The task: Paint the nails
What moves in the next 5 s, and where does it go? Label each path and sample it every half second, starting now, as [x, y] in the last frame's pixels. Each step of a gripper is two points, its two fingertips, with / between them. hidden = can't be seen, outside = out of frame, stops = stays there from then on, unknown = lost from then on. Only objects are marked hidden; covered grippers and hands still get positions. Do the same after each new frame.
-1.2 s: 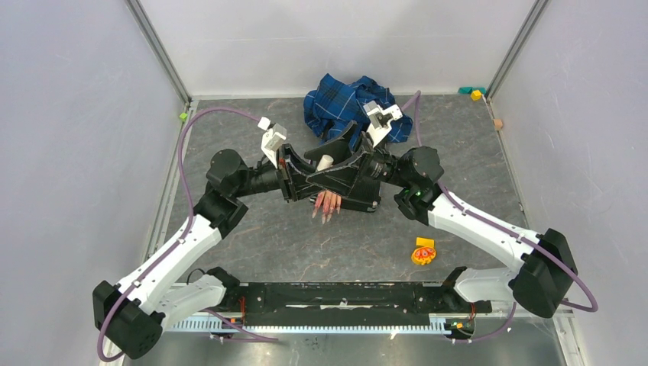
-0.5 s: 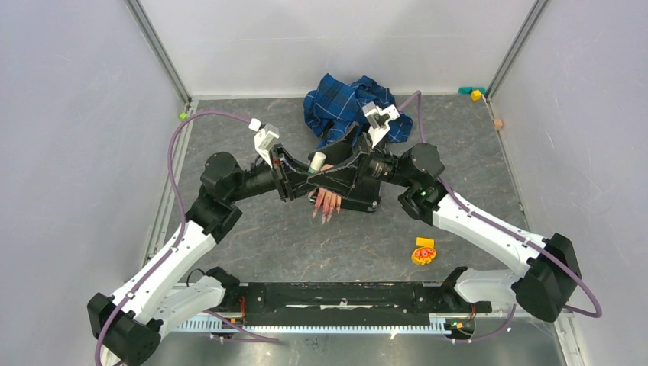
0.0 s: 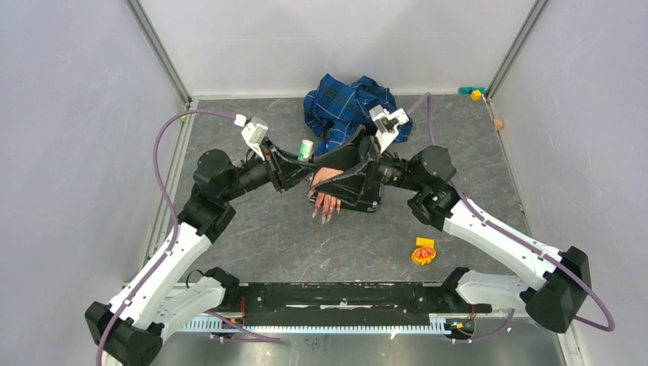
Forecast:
nail polish bottle with white cap: [305, 153] [305, 153] [310, 158] [322, 162] [322, 165] [320, 165] [319, 166] [318, 166] hidden hidden hidden
robot's left gripper: [314, 161]/[318, 165] [310, 160]/[314, 163] [321, 168]/[323, 173] [332, 174]/[333, 179] [329, 175]/[331, 179] [326, 175]/[328, 179] [325, 177]/[327, 182] [325, 177]/[327, 182] [316, 164]/[329, 182] [253, 169]/[281, 169] [230, 169]/[261, 168]
robot's right gripper: [315, 185]/[315, 162] [322, 191]/[320, 165] [321, 172]/[326, 150] [310, 173]/[311, 154] [310, 178]/[314, 160] [319, 175]/[325, 158] [318, 168]/[324, 157] [318, 164]/[320, 160] [338, 159]/[342, 157] [398, 196]/[404, 195] [407, 201]/[413, 200]

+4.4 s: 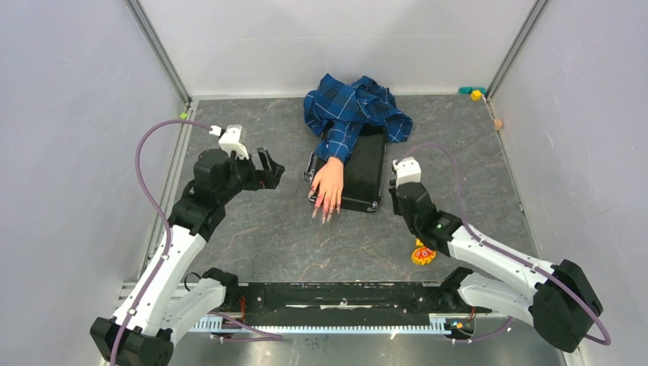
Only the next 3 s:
robot's left gripper: [257, 166]/[284, 167] [230, 169]/[261, 168] [227, 169]/[258, 168] [227, 170]/[258, 168] [236, 171]/[266, 172] [228, 169]/[257, 166] [196, 162]/[229, 156]
robot's right gripper: [395, 192]/[401, 191] [407, 201]/[413, 201] [407, 202]/[412, 201] [400, 203]/[421, 201] [401, 193]/[430, 190] [433, 176]/[463, 178] [454, 159]/[488, 163]

